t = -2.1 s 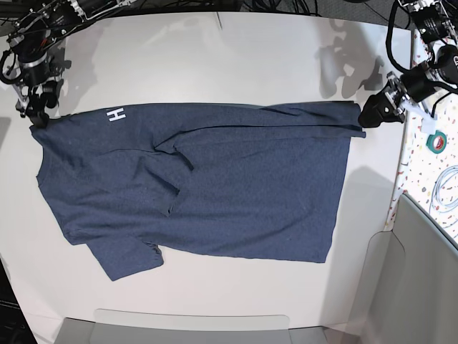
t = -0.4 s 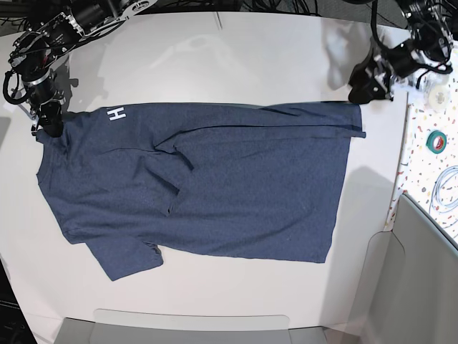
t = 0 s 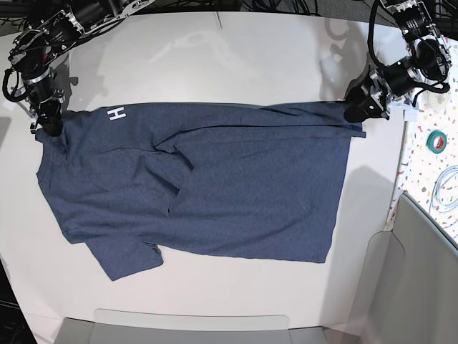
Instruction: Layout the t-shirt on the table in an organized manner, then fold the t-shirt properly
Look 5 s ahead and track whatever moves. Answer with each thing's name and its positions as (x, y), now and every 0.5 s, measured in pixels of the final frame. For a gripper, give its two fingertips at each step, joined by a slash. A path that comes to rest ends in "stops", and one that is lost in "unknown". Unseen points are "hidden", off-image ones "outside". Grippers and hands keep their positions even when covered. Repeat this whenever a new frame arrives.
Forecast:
navy blue t-shirt: (195, 181) (195, 181) (195, 181) (193, 172) (191, 161) (190, 149) (191, 134) (192, 119) (192, 112) stops
robot's left gripper: (349, 103)/(348, 116) (347, 97)/(345, 111) (349, 111)/(345, 125) (349, 109)/(345, 122) (350, 113)/(349, 114) (362, 85)/(362, 85) (357, 57)/(356, 58) (358, 40)/(358, 41) (356, 33)/(354, 39) (359, 32)/(356, 43) (405, 45)/(404, 56)
robot's right gripper: (64, 131)/(65, 130) (62, 130)/(62, 129) (61, 130)/(62, 128) (61, 130)/(62, 128) (60, 126)/(60, 124) (48, 87)/(49, 85) (54, 70)/(54, 69) (53, 60)/(54, 58) (53, 57)/(54, 55) (45, 61)/(51, 44) (5, 50)/(13, 30)

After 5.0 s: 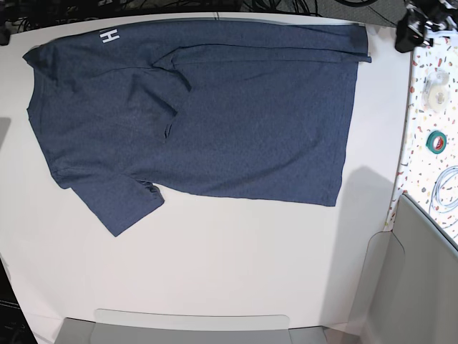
robot's left gripper: (402, 41)/(401, 52) (379, 140)/(372, 145) (366, 176)/(356, 179) (339, 180)/(330, 183) (317, 181)/(317, 182) (317, 181)/(316, 181) (317, 181)/(316, 181) (317, 180)/(316, 181) (317, 180)/(316, 180) (316, 182)/(316, 182) (308, 166)/(308, 166)
robot's right gripper: (8, 47)/(17, 27) (4, 142)/outside (35, 186)/(13, 185) (52, 194)/(30, 191) (56, 193)/(35, 190) (68, 217)/(49, 209) (82, 202)/(63, 196) (105, 204)/(85, 201) (99, 198)/(98, 198) (89, 202)/(88, 202) (84, 188)/(83, 188)

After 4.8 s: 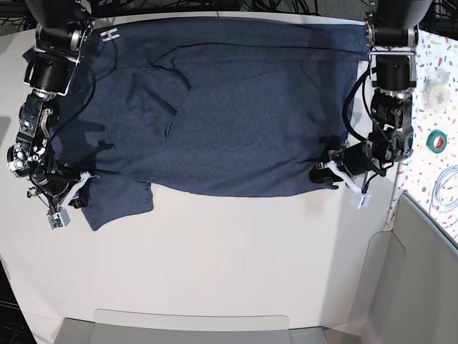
navy blue t-shirt: (192, 111) (193, 108) (195, 87) (195, 82) (195, 78) (195, 76) (195, 72) (195, 70) (192, 68) stops
robot's left gripper: (312, 174)/(312, 174) (321, 173)/(320, 173) (329, 141)/(329, 141) (327, 118)/(327, 118) (327, 117)/(326, 117) (325, 117)/(325, 117) (335, 107)/(335, 107) (336, 94)/(336, 94) (349, 96)/(337, 95) (392, 90)/(380, 92) (375, 67)/(367, 70)
robot's right gripper: (85, 197)/(84, 197) (76, 176)/(75, 176) (60, 139)/(59, 139) (65, 111)/(64, 112) (51, 107)/(50, 108) (52, 98)/(51, 98) (59, 80)/(58, 81) (60, 75)/(59, 76) (67, 65)/(50, 69) (72, 90)/(52, 92) (86, 113)/(66, 114)

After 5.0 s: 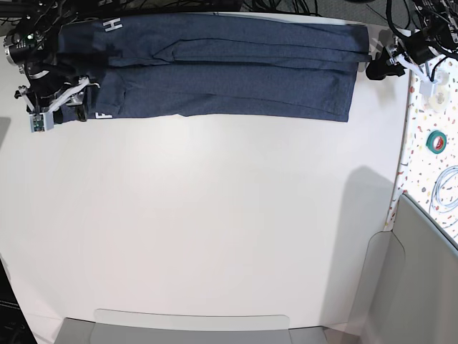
navy blue t-shirt: (192, 68) (192, 68) (192, 68) (192, 68) (192, 68) (178, 68) (162, 68) (149, 68) (145, 68) stops
robot's left gripper: (375, 67)/(367, 70) (351, 58)/(344, 61) (345, 67)/(338, 69) (342, 70)/(335, 72) (339, 67)/(338, 67) (331, 83)/(331, 83) (259, 69)/(258, 69) (201, 65)/(200, 64) (189, 61)/(189, 60) (173, 71)/(172, 70) (172, 72)/(171, 68)
robot's right gripper: (86, 113)/(66, 114) (89, 115)/(69, 117) (90, 115)/(70, 116) (90, 114)/(70, 115) (90, 114)/(70, 115) (61, 121)/(41, 118) (21, 76)/(7, 68) (16, 61)/(3, 52) (16, 61)/(4, 51) stops

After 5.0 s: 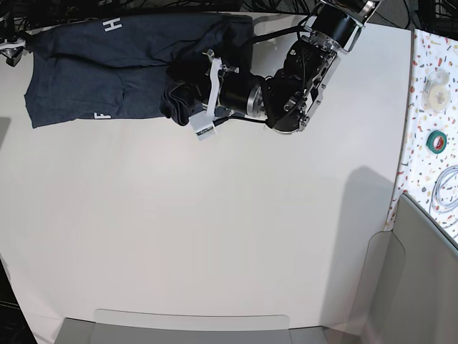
robot's left gripper: (172, 72)/(171, 68) (173, 77)/(167, 63) (208, 94)/(208, 94) (225, 87)/(223, 85) (195, 66)/(195, 65) (180, 60)/(180, 60) (200, 74)/(199, 73) (199, 76)/(199, 75) (199, 76)/(199, 75) (199, 76)/(199, 75) (215, 99)/(215, 98)
robot's right gripper: (20, 60)/(7, 51) (20, 61)/(7, 51) (20, 61)/(7, 52) (23, 60)/(11, 51) (24, 60)/(11, 51) (27, 59)/(15, 49) (22, 75)/(10, 68) (44, 78)/(35, 72) (41, 73)/(32, 66) (53, 77)/(44, 71) (57, 75)/(55, 73)

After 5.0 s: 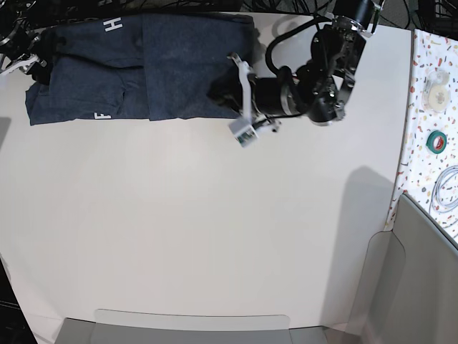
navy blue t-shirt: (145, 68) (160, 69) (185, 76) (212, 83) (219, 84) (225, 86) stops
robot's left gripper: (215, 99)/(215, 98) (314, 86)/(313, 86) (285, 79)/(284, 79) (272, 103)/(271, 103) (269, 121)/(269, 121) (267, 125)/(267, 125) (268, 126)/(267, 125) (300, 143)/(300, 143) (287, 131)/(276, 123) (260, 105)/(252, 95) (239, 105)/(232, 93)
robot's right gripper: (57, 75)/(55, 73) (71, 84)/(70, 84) (150, 110)/(149, 110) (225, 104)/(224, 105) (242, 97)/(242, 98) (256, 92)/(255, 93) (275, 85)/(270, 110) (218, 153)/(196, 174) (160, 119)/(160, 119) (169, 123)/(169, 123) (172, 125)/(172, 125)

